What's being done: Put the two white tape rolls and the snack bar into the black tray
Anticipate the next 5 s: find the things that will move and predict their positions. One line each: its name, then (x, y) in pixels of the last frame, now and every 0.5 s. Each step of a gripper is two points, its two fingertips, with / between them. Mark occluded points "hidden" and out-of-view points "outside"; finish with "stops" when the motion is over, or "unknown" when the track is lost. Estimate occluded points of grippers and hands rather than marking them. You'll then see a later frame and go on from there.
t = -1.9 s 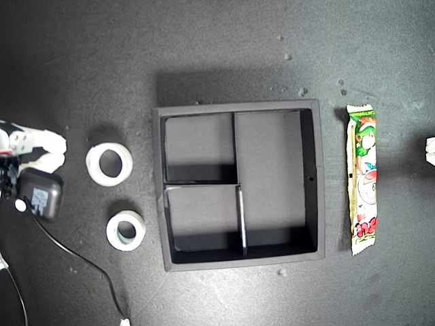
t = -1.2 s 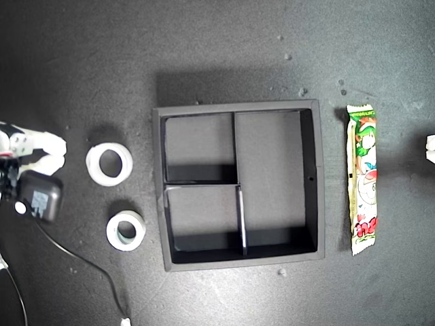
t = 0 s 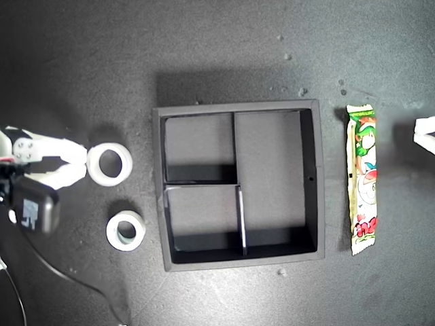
wide white tape roll: (109, 164) (109, 164) (109, 164) (113, 164) (111, 160) (111, 160) (134, 159) (156, 157) (176, 158) (195, 161) (198, 161)
green wrapped snack bar: (362, 179) (362, 179) (362, 179) (362, 179) (362, 179) (362, 179) (364, 178) (365, 178) (370, 191) (377, 212) (315, 214)
left gripper: (86, 159)/(86, 168) (91, 160)/(84, 177) (102, 168)/(88, 188) (115, 174)/(96, 196) (112, 168)/(95, 186) (118, 162)/(107, 176) (139, 161)/(129, 174) (161, 161)/(150, 172) (181, 162)/(169, 173) (199, 164)/(186, 176) (197, 150)/(189, 175)
right gripper: (415, 131)/(415, 137) (416, 120)/(415, 125) (380, 160)/(398, 163) (350, 200)/(384, 200) (345, 204)/(381, 202) (345, 204)/(379, 202) (343, 191)/(375, 192) (342, 178)/(371, 182) (344, 188)/(370, 192) (348, 213)/(372, 214) (286, 218)/(308, 218)

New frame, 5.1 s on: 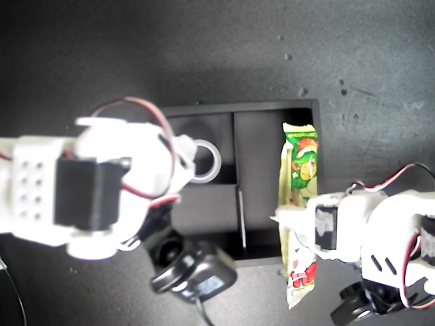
small white tape roll: (126, 230) (126, 230) (126, 230) (125, 228) (133, 232) (107, 244) (159, 255) (189, 236) (207, 223) stops
green wrapped snack bar: (299, 214) (264, 224) (261, 192) stops
left gripper: (196, 147)/(189, 175) (130, 238)/(118, 258) (125, 239)/(121, 265) (124, 226)/(121, 253) (131, 228)/(126, 248) (107, 240)/(105, 261) (155, 247)/(143, 266) (188, 229)/(177, 249) (209, 218)/(199, 240) (214, 219)/(201, 243) (114, 158)/(107, 174)
right gripper: (271, 218)/(292, 217) (244, 230)/(272, 228) (288, 234)/(295, 230) (291, 242)/(298, 237) (296, 244)/(302, 240) (313, 240)/(319, 236) (402, 173)/(407, 178) outside outside (430, 145)/(430, 151) (428, 138)/(427, 145)

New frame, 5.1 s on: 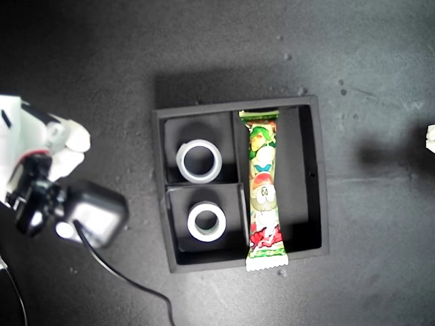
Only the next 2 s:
left gripper: (89, 143)/(83, 156) (69, 143)/(68, 151) (67, 146)/(66, 154) (66, 149)/(65, 157) (65, 151)/(64, 159)
right gripper: (427, 137)/(426, 144) (430, 128)/(430, 136) (429, 131)/(429, 139) (428, 135)/(428, 142) (428, 137)/(428, 143)

